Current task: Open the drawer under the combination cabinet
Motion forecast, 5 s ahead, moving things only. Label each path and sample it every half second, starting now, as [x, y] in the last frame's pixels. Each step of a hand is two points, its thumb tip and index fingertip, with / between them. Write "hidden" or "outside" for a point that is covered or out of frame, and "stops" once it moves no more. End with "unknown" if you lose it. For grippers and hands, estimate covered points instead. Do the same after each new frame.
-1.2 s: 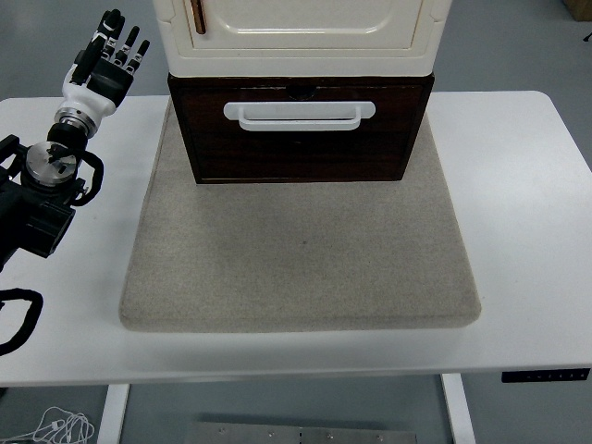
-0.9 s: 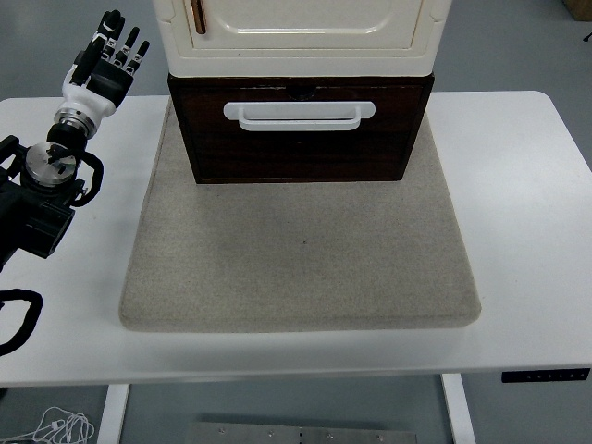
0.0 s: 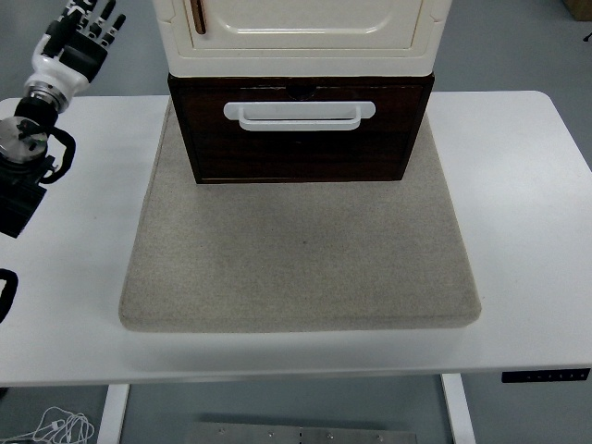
black and white robot hand: [87, 0]/[77, 0] outside outside outside [290, 55]/[338, 0] [240, 163]/[312, 89] [255, 186]/[308, 121] [273, 175]/[317, 109] [277, 176]/[320, 112] [279, 170]/[320, 106] [280, 177]/[320, 115]

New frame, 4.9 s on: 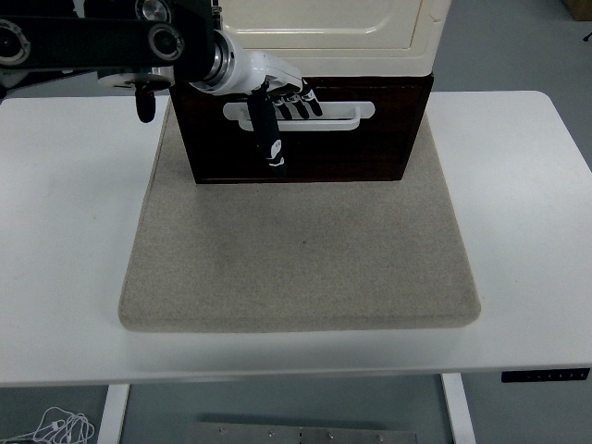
dark wooden drawer with white handle: [300, 112] [300, 112] [300, 113] [302, 119] [304, 126] [305, 131] [305, 135] stops
black and white robot hand: [281, 177]/[321, 115] [277, 176]/[314, 115] [279, 181]/[317, 122] [276, 192]/[322, 135] [275, 203]/[328, 151] [271, 212]/[331, 164] [269, 218]/[336, 172] outside outside outside outside

